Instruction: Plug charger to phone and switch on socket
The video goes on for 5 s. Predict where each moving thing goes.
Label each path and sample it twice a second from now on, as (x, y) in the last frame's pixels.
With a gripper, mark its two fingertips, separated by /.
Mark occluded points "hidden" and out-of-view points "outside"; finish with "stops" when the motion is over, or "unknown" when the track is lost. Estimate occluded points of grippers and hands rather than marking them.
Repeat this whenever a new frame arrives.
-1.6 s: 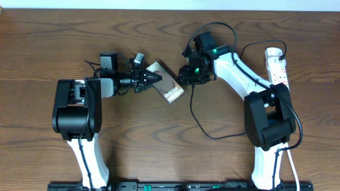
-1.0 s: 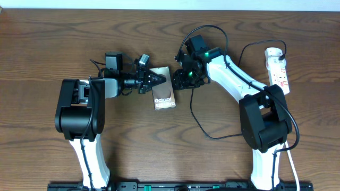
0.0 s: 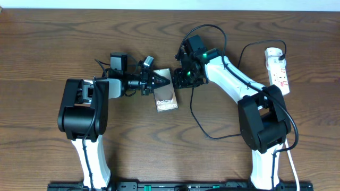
Galaxy smartphone: (165, 90) (163, 89) (161, 89) (159, 89) (152, 75) (146, 61) (141, 53) (143, 71) (143, 75) (140, 65) (135, 51)
robot's left gripper: (170, 83)/(170, 83) (169, 83)/(169, 83) (169, 83)/(169, 83) (168, 83)/(168, 82) (164, 77)/(164, 77) (146, 44)/(146, 44) (143, 46)/(143, 45) (144, 67)/(145, 66) (144, 67)/(145, 66) (144, 58)/(144, 57) (142, 39)/(141, 39)
robot's right gripper: (171, 86)/(180, 85) (171, 87)/(180, 86) (170, 87)/(180, 86) (169, 89)/(179, 88) (179, 86)/(189, 86) (193, 85)/(204, 84) (184, 85)/(193, 85) (187, 87)/(196, 87) (187, 86)/(189, 86) (180, 89)/(180, 89) (168, 87)/(168, 87)

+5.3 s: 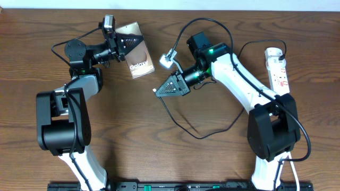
black charger cable: (224, 98) (218, 92) (216, 91) stops
robot's right gripper: (157, 94)/(157, 94) (150, 81)/(150, 81) (146, 80)/(146, 80) (145, 79)/(145, 79) stops

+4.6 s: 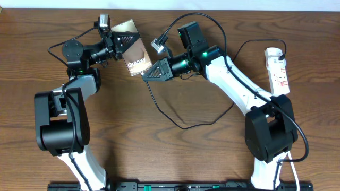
black charger cable: (215, 90) (215, 90) (215, 90) (214, 90) (214, 90) (214, 90) (214, 90) (223, 96) (231, 101) stops
robot's left gripper: (138, 36)/(138, 36) (138, 36)/(138, 36) (138, 36)/(138, 36) (138, 37)/(138, 36) (137, 36)/(137, 36) (139, 36)/(138, 36) (141, 35)/(141, 34) (145, 42)/(145, 41) (139, 43)/(139, 42) stops
robot's right gripper: (144, 78)/(144, 78) (144, 77)/(144, 77) (145, 76)/(145, 76) (144, 77)/(144, 77) (144, 76)/(144, 76) (144, 77)/(144, 77) (144, 78)/(144, 78) (154, 87)/(154, 87) (174, 96)/(174, 96) (176, 98)/(180, 98) (177, 98)/(177, 98)

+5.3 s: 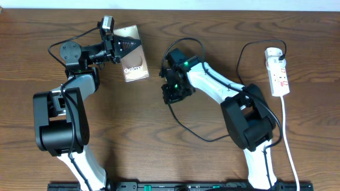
black charger cable: (229, 101) (218, 93) (215, 91) stops
robot's left gripper: (139, 43)/(139, 43) (138, 40)/(138, 40) (137, 37)/(137, 37) stops
robot's right gripper: (166, 101)/(166, 101) (153, 87)/(153, 87) (147, 85)/(147, 85) (145, 83)/(145, 83) (143, 85)/(143, 85) (145, 84)/(145, 84) (146, 83)/(146, 83) stops

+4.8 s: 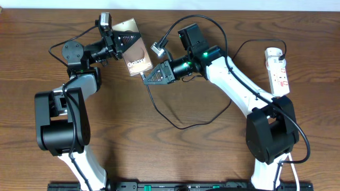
Galaxy smartphone: (132, 47) (132, 46) (132, 46) (132, 46) (131, 46) (130, 47) (132, 52) (140, 63) (154, 70) (159, 72) (162, 77)
black charger cable: (214, 90) (215, 90) (215, 89) (215, 89) (214, 89) (212, 89) (212, 91) (212, 95) (218, 99) (223, 100) (225, 102)
robot's left gripper: (139, 36)/(139, 35) (139, 35)/(139, 35) (138, 34)/(138, 34) (138, 34)/(138, 33) (138, 34)/(137, 34) (137, 36)/(137, 35) (143, 43)/(143, 43) (147, 56)/(147, 56) (162, 59)/(162, 58) (165, 65)/(165, 64) (166, 69)/(166, 69)
robot's right gripper: (145, 82)/(145, 82) (145, 81)/(145, 81) (147, 78)/(147, 78) (147, 77)/(147, 77) (144, 76)/(144, 76) (143, 75)/(143, 75) (143, 71)/(147, 72) (162, 67)/(169, 69) (181, 70)/(192, 72) (189, 70)/(202, 72) (194, 69)/(208, 71)

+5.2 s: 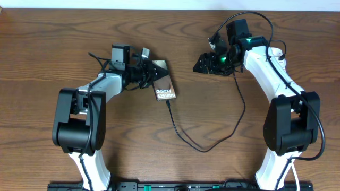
Galaxy smartphone: (164, 80) (166, 84) (163, 94) (163, 94) (161, 95) (166, 95) (168, 95) (166, 94) (166, 94) stops
black charger cable: (225, 103) (225, 105) (219, 109) (220, 109) (220, 109) (223, 109) stops
robot's left gripper: (167, 73)/(168, 73) (171, 78)/(172, 78) (169, 89)/(170, 89) (168, 88)/(169, 88) (167, 90)/(167, 90) (166, 91)/(170, 90) (164, 90)/(169, 90) (161, 89)/(167, 89) (158, 88)/(166, 87) (149, 85)/(161, 84) (128, 61)/(146, 60)
robot's right gripper: (194, 69)/(208, 71) (195, 70)/(209, 72) (196, 70)/(210, 72) (196, 71)/(210, 73) (196, 71)/(210, 72) (196, 71)/(210, 73) (196, 71)/(210, 73) (196, 72)/(211, 74) (197, 73)/(212, 74) (199, 73)/(210, 74) (208, 63)/(226, 62)

